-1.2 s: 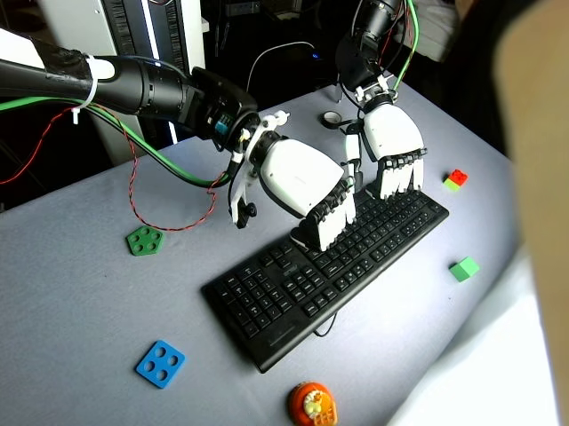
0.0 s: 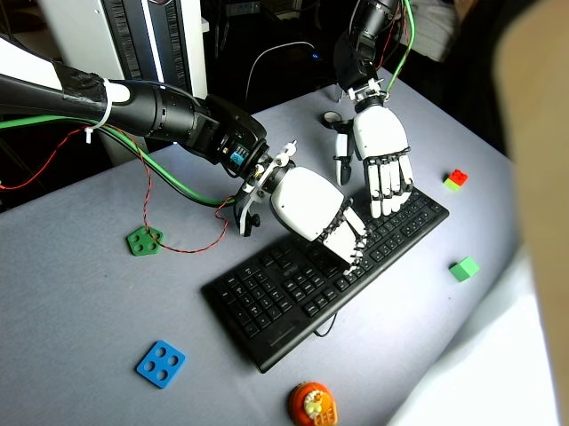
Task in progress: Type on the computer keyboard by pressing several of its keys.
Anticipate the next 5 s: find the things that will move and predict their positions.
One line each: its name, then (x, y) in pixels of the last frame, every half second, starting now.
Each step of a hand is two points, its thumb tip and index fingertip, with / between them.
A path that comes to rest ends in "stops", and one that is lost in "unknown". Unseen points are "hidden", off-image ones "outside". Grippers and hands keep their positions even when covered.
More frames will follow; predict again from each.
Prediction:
left white robot hand: (334, 222)/(365, 236) (335, 220)/(362, 236) (336, 217)/(359, 235) (336, 215)/(360, 236) (336, 212)/(371, 239) (324, 211)/(364, 246) (290, 225)/(339, 265) (293, 220)/(343, 258) (297, 214)/(347, 252) (298, 206)/(346, 240) (299, 197)/(344, 227)
right white robot hand: (342, 183)/(376, 216) (343, 183)/(374, 214) (344, 184)/(372, 213) (345, 184)/(372, 213) (348, 186)/(378, 216) (355, 194)/(389, 225) (354, 203)/(389, 233) (356, 204)/(390, 234) (357, 206)/(391, 236) (358, 196)/(397, 227) (358, 183)/(404, 216)

